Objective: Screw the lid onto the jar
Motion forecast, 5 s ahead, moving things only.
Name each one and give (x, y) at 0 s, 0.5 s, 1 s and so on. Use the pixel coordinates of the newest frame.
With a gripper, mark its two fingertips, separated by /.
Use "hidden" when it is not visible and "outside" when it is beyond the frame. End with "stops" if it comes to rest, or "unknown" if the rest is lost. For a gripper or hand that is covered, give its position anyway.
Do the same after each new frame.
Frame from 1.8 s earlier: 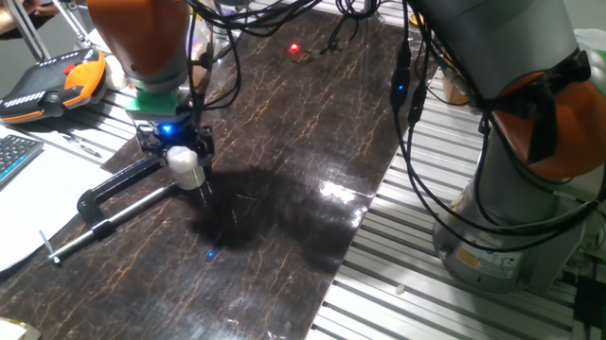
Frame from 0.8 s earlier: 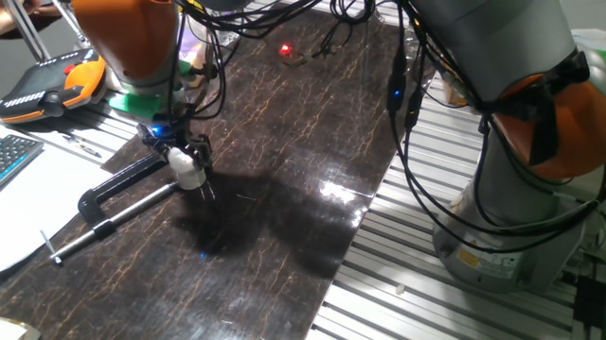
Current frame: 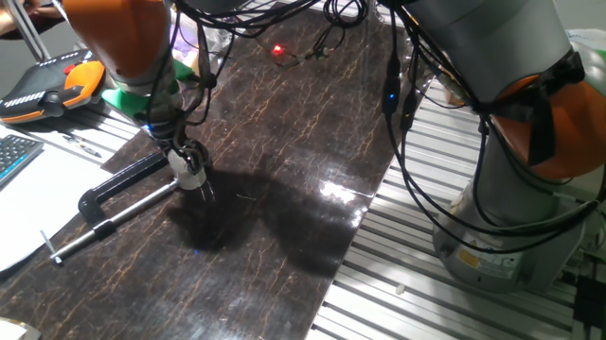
gripper: (172, 155)/(195, 169) (173, 155)/(194, 171) (171, 151)/(195, 172) (169, 150)/(197, 169) (167, 152)/(199, 165) (165, 154)/(201, 161) (166, 155)/(205, 157) (165, 158)/(205, 156) (165, 161)/(206, 154) (166, 164)/(205, 152) (167, 167)/(204, 151)

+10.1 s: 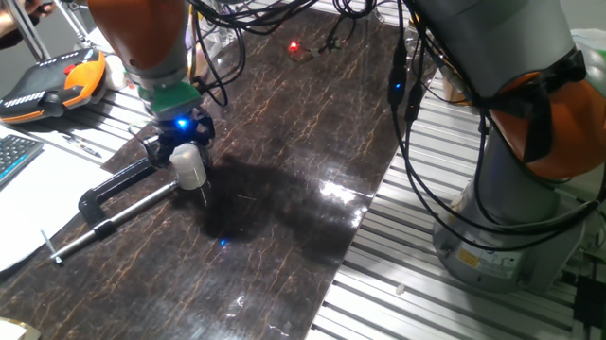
gripper: (172, 168)/(201, 154) (171, 167)/(201, 155) (170, 166)/(202, 157) (170, 164)/(203, 159) (166, 164)/(206, 157) (164, 158)/(205, 151) (165, 139)/(204, 131) (181, 131)/(200, 125) (196, 119)/(196, 119) (202, 116)/(203, 116) (204, 116)/(204, 116)

